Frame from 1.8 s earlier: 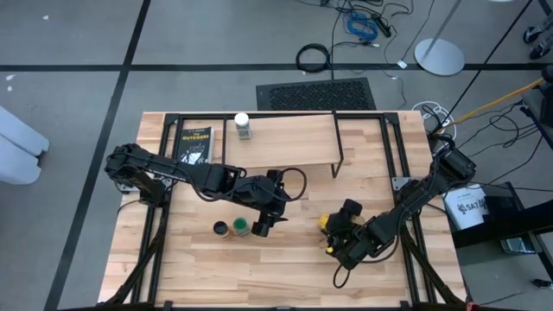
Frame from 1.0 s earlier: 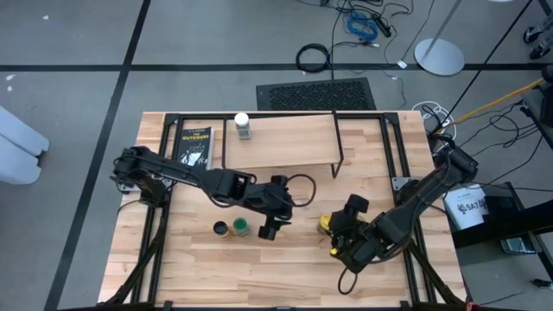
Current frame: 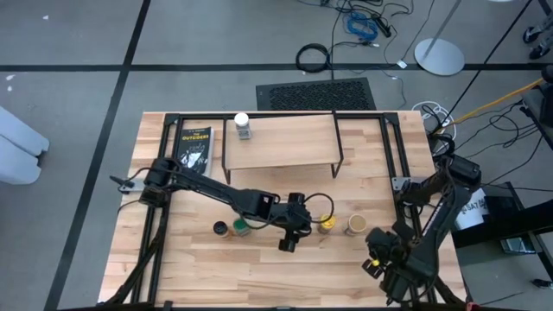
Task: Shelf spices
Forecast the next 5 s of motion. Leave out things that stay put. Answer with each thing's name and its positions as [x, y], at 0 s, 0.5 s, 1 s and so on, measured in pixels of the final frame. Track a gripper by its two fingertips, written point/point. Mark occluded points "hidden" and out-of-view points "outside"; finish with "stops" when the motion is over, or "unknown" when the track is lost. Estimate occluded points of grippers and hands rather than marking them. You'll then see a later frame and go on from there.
robot's left gripper: [310, 220]/[307, 235] [311, 216]/[309, 227] [313, 222]/[311, 233] [312, 225]/[310, 236] [317, 225]/[316, 235] [321, 215]/[321, 226] [323, 212]/[324, 223] [319, 210]/[319, 221] [287, 182]/[287, 195] [247, 117]/[251, 135] [238, 104]/[242, 126]
robot's right gripper: [373, 245]/[377, 240] [367, 236]/[368, 236] [355, 233]/[355, 233] [353, 235]/[353, 235] [361, 231]/[361, 231] [356, 233]/[356, 233] [350, 236]/[350, 236] [354, 239]/[354, 239] [341, 226]/[341, 226] [332, 220]/[332, 220] [329, 218]/[329, 218]

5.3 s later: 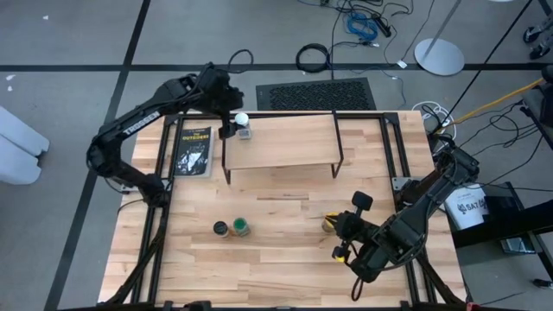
white-lidded spice jar: [243, 126] [243, 126] [243, 126] [243, 129] [250, 146] [258, 163] [264, 176] [269, 184] [271, 187] stops
robot's left gripper: [241, 106]/[244, 127] [242, 110]/[244, 130] [243, 114]/[244, 128] [244, 118]/[245, 128] [246, 123]/[246, 134] [260, 147]/[257, 160] [266, 168]/[262, 183] [271, 175]/[267, 190] stops
robot's right gripper: [327, 217]/[327, 217] [326, 218]/[326, 218] [327, 219]/[327, 219] [326, 218]/[326, 218] [317, 206]/[317, 206] [290, 209]/[294, 197] [277, 197]/[285, 175] [269, 199]/[276, 177] [267, 196]/[273, 178] [264, 193]/[269, 180] [264, 193]/[268, 180]

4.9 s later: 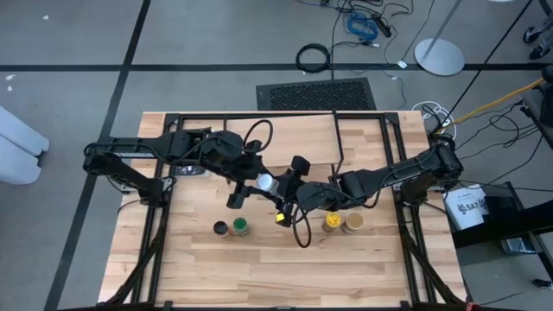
white-lidded spice jar: [272, 187] [272, 187] [274, 190] [274, 192] [275, 193] [275, 194] [275, 194] [273, 197] [272, 197] [278, 198] [288, 199]
robot's left gripper: [274, 178]/[269, 193] [275, 174]/[271, 193] [275, 174]/[269, 197] [274, 179]/[267, 203] [277, 178]/[271, 202] [276, 184]/[271, 201] [275, 185]/[271, 200] [271, 188]/[267, 203] [271, 188]/[267, 203] [272, 187]/[267, 202] [275, 183]/[267, 209]
robot's right gripper: [264, 193]/[268, 180] [264, 194]/[269, 181] [266, 196]/[269, 183] [266, 200]/[270, 186] [268, 200]/[271, 187] [268, 199]/[272, 186] [269, 200]/[272, 185] [267, 206]/[271, 186] [266, 204]/[269, 188] stops

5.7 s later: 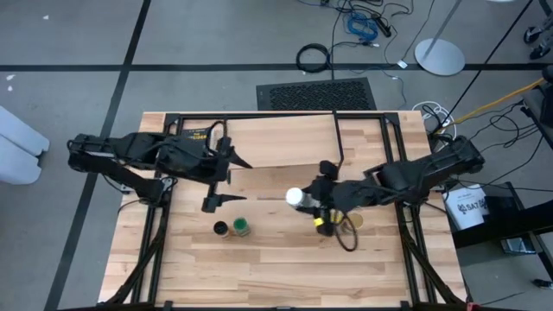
white-lidded spice jar: [302, 200] [340, 207] [364, 219] [367, 236] [368, 243] [366, 243] [363, 240] [358, 236] [355, 235] [358, 236] [363, 239]
wooden-lidded spice jar: [352, 223] [352, 223] [352, 223] [352, 223] [352, 223] [351, 222] [350, 219] [348, 215] stops
robot's left gripper: [253, 169]/[247, 198] [248, 178]/[241, 207] [248, 179]/[240, 208] [249, 178]/[242, 208] [255, 181]/[248, 211] [260, 184]/[252, 213] stops
robot's right gripper: [298, 208]/[299, 194] [343, 208]/[348, 195] [360, 221]/[366, 211] [364, 241]/[369, 230] [364, 244]/[370, 235] [360, 242]/[367, 233] [357, 238]/[364, 230] [352, 234]/[359, 225] [350, 234]/[358, 225] [350, 234]/[358, 225] [350, 234]/[361, 222]

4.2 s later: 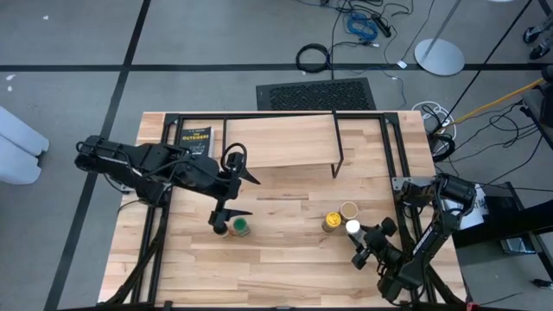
robot's right gripper: [350, 234]/[357, 225] [350, 234]/[360, 223] [353, 232]/[365, 220] [361, 245]/[373, 232] [357, 241]/[368, 228] [357, 246]/[366, 235] [360, 244]/[364, 238] [359, 246]/[367, 233] [361, 247]/[368, 230] [360, 244]/[366, 227] [357, 245]/[361, 233]

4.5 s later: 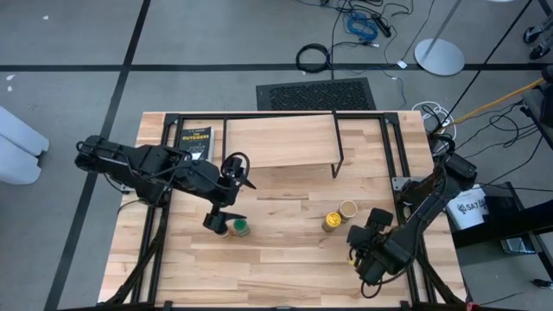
white-lidded spice jar: [359, 238] [353, 235] [347, 232] stops
robot's left gripper: [256, 189]/[246, 217] [256, 189]/[246, 217] [254, 189]/[245, 217] [251, 192]/[241, 220] [251, 191]/[242, 218] [242, 171]/[243, 198] [230, 162]/[237, 184] [230, 155]/[236, 174] [226, 150]/[231, 166] [233, 150]/[240, 167] [245, 164]/[252, 183]
robot's right gripper: [360, 244]/[366, 227] [357, 245]/[361, 233] [343, 241]/[348, 230] [338, 236]/[344, 225] [339, 230]/[348, 215] [327, 200]/[333, 184] [320, 181]/[326, 165] [317, 175]/[323, 159] [317, 174]/[323, 159] [317, 176]/[323, 160] [323, 197]/[326, 179]

